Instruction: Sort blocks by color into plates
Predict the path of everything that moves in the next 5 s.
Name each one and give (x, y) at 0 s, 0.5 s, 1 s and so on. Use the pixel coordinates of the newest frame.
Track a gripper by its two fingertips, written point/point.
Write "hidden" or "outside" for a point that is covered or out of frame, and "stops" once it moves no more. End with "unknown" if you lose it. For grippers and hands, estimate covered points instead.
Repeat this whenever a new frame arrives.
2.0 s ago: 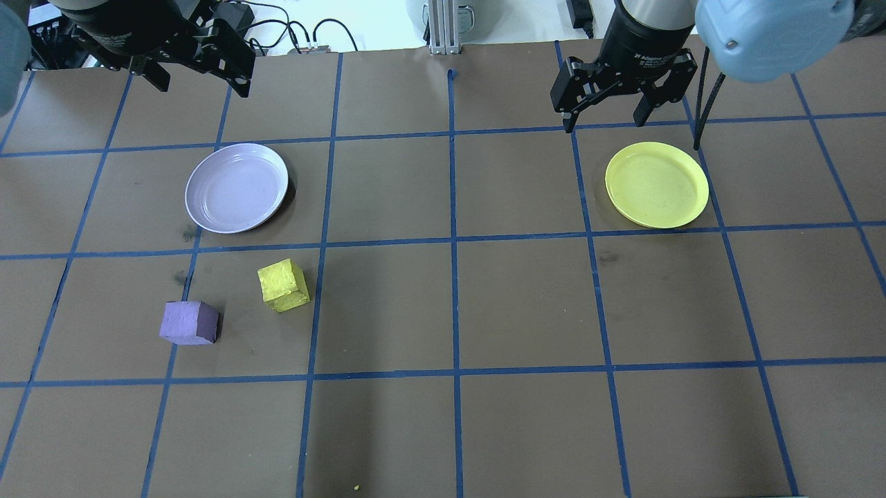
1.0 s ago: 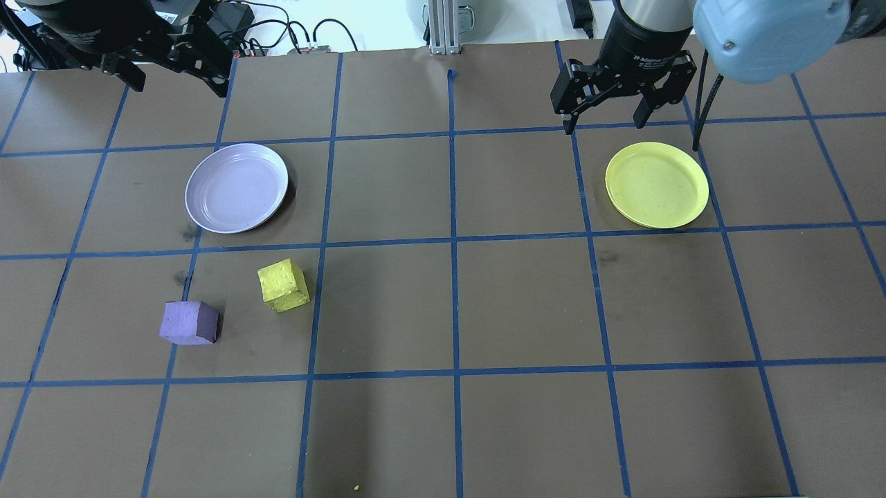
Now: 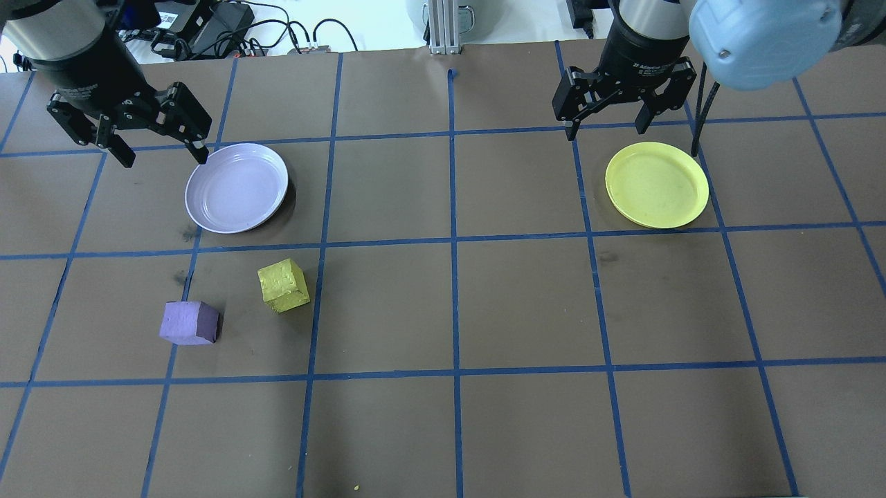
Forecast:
purple block: (190, 324) (190, 324) (190, 324) (190, 324) (190, 324) (190, 324) (185, 323) (182, 312) (160, 228) (203, 176) (214, 179)
robot's left gripper: (134, 162)/(203, 160) (122, 223)/(187, 223) (137, 288)/(196, 287) (139, 317)/(192, 315) (162, 323)/(211, 318) (165, 329)/(199, 327) (178, 326)/(191, 326) (179, 318)/(186, 317) (154, 227)/(162, 227) (195, 177)/(216, 177) (192, 175)/(236, 174)
robot's right gripper: (571, 135)/(637, 130) (570, 147)/(635, 142) (570, 148)/(636, 143) (570, 149)/(635, 144) (570, 149)/(635, 144) (570, 150)/(635, 145) (570, 150)/(635, 145) (571, 153)/(636, 147) stops

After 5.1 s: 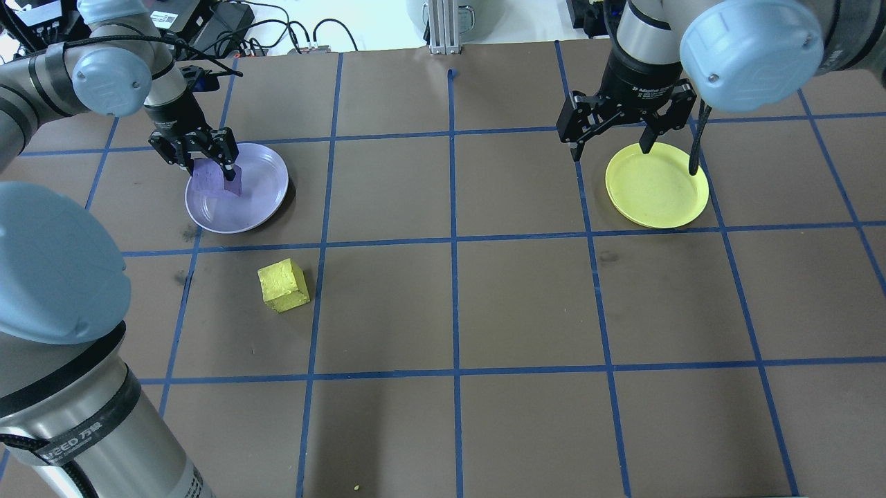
yellow block: (284, 285) (284, 285) (284, 285) (284, 285) (284, 285) (284, 285) (284, 285) (285, 284) (293, 280) (362, 259) (453, 249)
robot's left gripper: (192, 175)/(236, 174) (192, 168)/(238, 167) (198, 157)/(251, 145) (229, 238)/(278, 215) (242, 261)/(290, 239) (243, 280)/(292, 260) (251, 290)/(299, 270) (279, 300)/(298, 292) (293, 290)/(293, 290) (364, 266)/(364, 266) (459, 258)/(459, 258)
robot's right gripper: (577, 156)/(642, 150) (577, 155)/(641, 148) (587, 155)/(653, 146) (587, 145)/(654, 136) (589, 152)/(656, 142) (593, 166)/(661, 157) (593, 172)/(661, 162) (593, 171)/(661, 162) (592, 171)/(660, 162) (593, 169)/(661, 159) (601, 151)/(668, 141)

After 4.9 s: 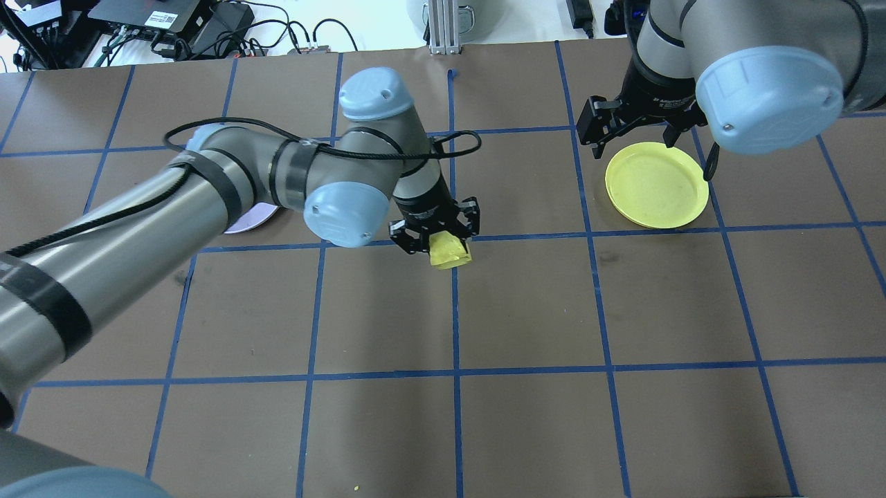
yellow block: (448, 248) (487, 259) (506, 269) stops
robot's left gripper: (449, 257)/(449, 257) (488, 271)/(516, 267) (484, 280)/(535, 277) (462, 254)/(516, 254) (353, 200)/(412, 200) (265, 137)/(336, 139) (253, 112)/(328, 115) (238, 107)/(318, 112) (218, 101)/(300, 108) (215, 122)/(297, 130) (216, 129)/(298, 136)
robot's right gripper: (598, 153)/(665, 143) (633, 143)/(699, 131) (637, 143)/(703, 131) (637, 144)/(703, 132) (630, 148)/(694, 135) (589, 174)/(651, 174) (526, 224)/(586, 229) (496, 258)/(552, 264) (487, 262)/(540, 266) (483, 273)/(531, 275) (508, 280)/(508, 280)

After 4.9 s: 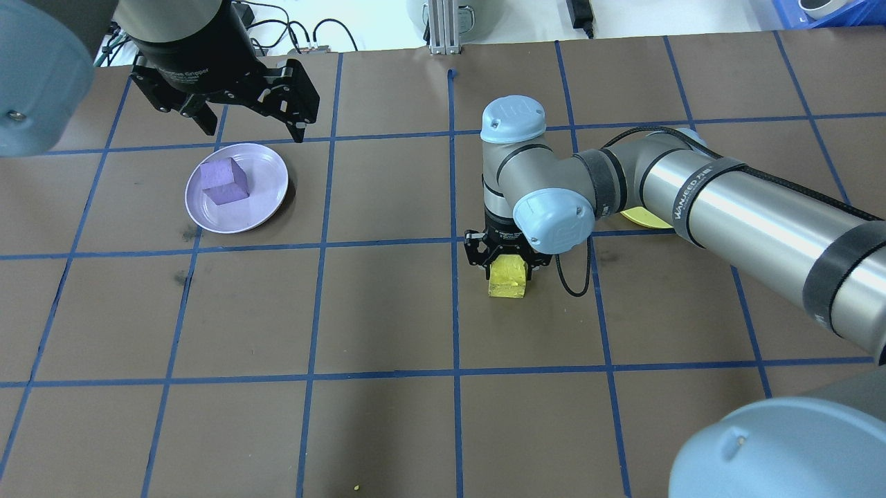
yellow block: (507, 275) (513, 251) (579, 186) (638, 153) (662, 164) stops
robot's right gripper: (508, 280)/(508, 280) (510, 259)/(510, 259) (562, 186)/(562, 186) (650, 147)/(650, 147) (640, 170)/(679, 164) (637, 167)/(690, 157) (653, 133)/(710, 121) (638, 115)/(702, 113) (621, 134)/(695, 137) (608, 151)/(684, 152) (607, 154)/(682, 155)

